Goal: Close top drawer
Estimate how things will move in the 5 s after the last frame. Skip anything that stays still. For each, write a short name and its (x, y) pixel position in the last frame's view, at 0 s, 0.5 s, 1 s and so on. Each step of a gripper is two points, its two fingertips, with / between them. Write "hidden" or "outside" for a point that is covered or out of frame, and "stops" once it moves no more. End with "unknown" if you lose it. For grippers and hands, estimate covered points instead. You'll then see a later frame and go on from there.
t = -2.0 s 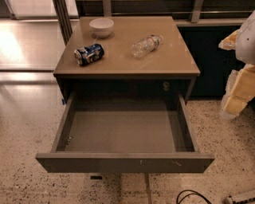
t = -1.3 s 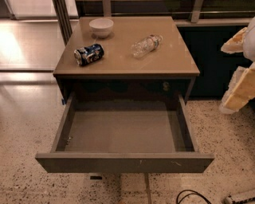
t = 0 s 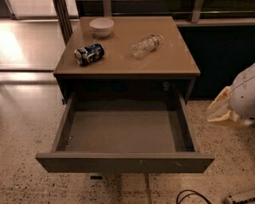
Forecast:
robot gripper with yellow fingers: (207, 113)/(208, 120) (203, 125)/(203, 131) (197, 137)/(198, 143) (191, 149)/(192, 155) (185, 162)/(185, 167) (178, 168)/(179, 173) (178, 169)/(179, 175) (176, 171)/(177, 176) (173, 169)/(174, 174) (170, 165)/(171, 170) (167, 161)/(169, 166)

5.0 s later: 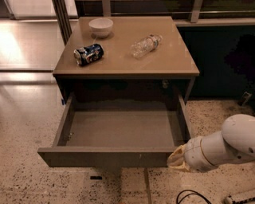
grey top drawer: (125, 131) (125, 127) (125, 124) (125, 123) (125, 118) (125, 112) (125, 112) (125, 108) (125, 104) stops
robot gripper with yellow fingers: (167, 161)/(169, 166) (167, 153)/(168, 157) (166, 144)/(167, 149) (163, 147)/(164, 151) (163, 136)/(164, 140) (163, 126)/(164, 129) (162, 124)/(163, 128) (160, 119)/(161, 123) (158, 111)/(159, 116) (157, 110)/(158, 114) (155, 107)/(157, 111)

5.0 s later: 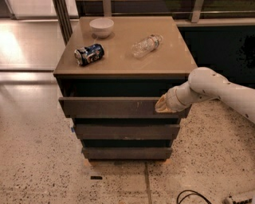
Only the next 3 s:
robot gripper with yellow fingers: (155, 107)/(157, 111) (154, 104)/(155, 108) (153, 102)/(154, 106) (163, 98)/(164, 102) (168, 96)/(168, 100) (167, 94)/(168, 102) (167, 89)/(167, 107)

